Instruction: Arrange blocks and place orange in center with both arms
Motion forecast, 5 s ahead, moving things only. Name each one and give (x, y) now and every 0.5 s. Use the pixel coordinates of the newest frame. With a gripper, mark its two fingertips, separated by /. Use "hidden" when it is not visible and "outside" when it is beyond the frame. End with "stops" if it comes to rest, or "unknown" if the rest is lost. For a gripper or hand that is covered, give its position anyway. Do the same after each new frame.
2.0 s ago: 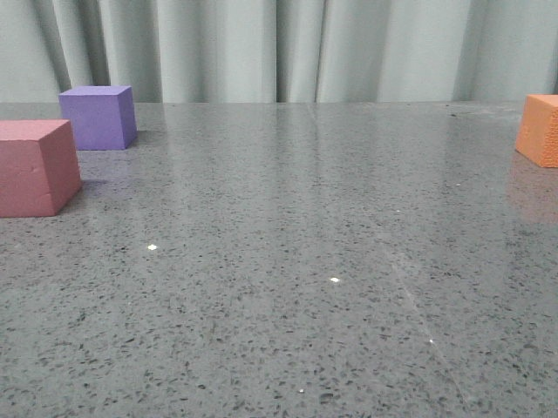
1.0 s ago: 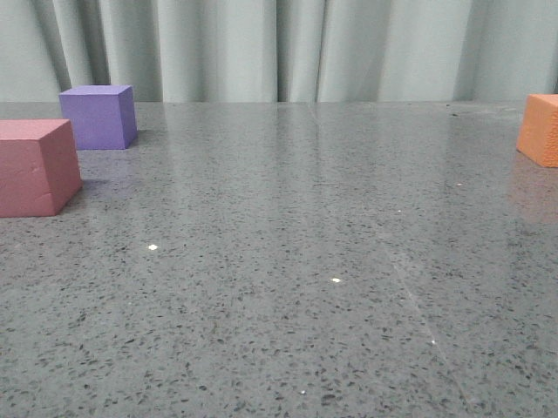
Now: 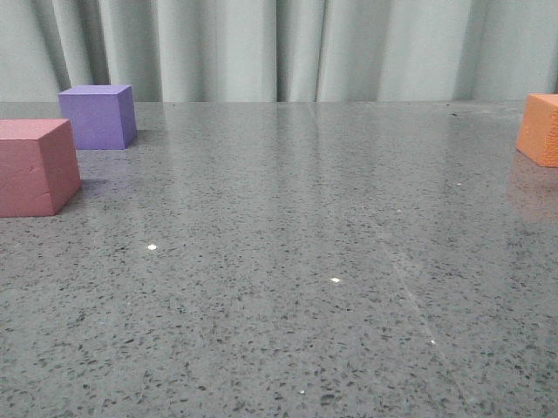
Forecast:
orange foam block: (556, 130) (556, 130) (556, 130) (556, 130) (556, 130) (463, 80) (336, 99) (304, 117) (297, 131) (292, 139) (292, 139)
right gripper: outside outside (531, 75)/(556, 78) (523, 118)/(556, 121) (529, 141)/(556, 139) (423, 86)/(489, 81) (297, 106)/(368, 103) (263, 100)/(341, 100) (252, 81)/(339, 86) (245, 71)/(338, 77) outside

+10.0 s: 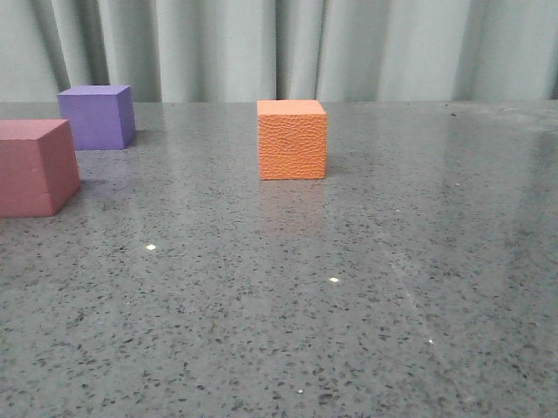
orange foam block: (292, 139) (292, 139) (292, 139) (292, 139) (292, 139) (289, 136) (282, 129) (239, 61) (119, 25) (56, 59) (58, 84)
left gripper: outside outside (242, 31)/(339, 19) (241, 53)/(338, 43) (239, 85)/(336, 77) (239, 111)/(330, 108) (243, 121)/(318, 123) (206, 59)/(273, 68) (88, 22)/(158, 32) (23, 60)/(92, 65) (25, 91)/(95, 90)

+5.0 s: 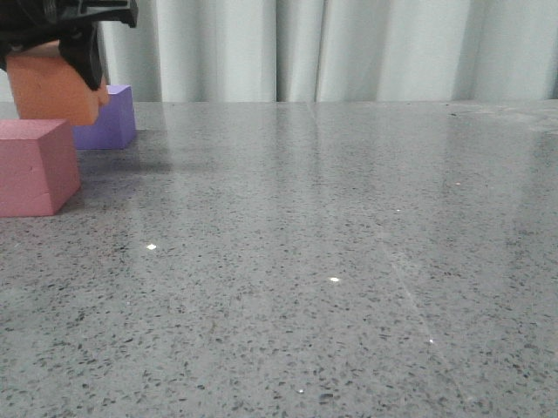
orange foam block: (58, 84) (61, 123) (65, 127) (77, 133) (81, 136) stops
left gripper: (25, 91)/(95, 90) (30, 125)/(97, 129) (34, 128)/(101, 132) (44, 132)/(117, 137) (42, 127)/(127, 132) outside outside outside outside outside outside

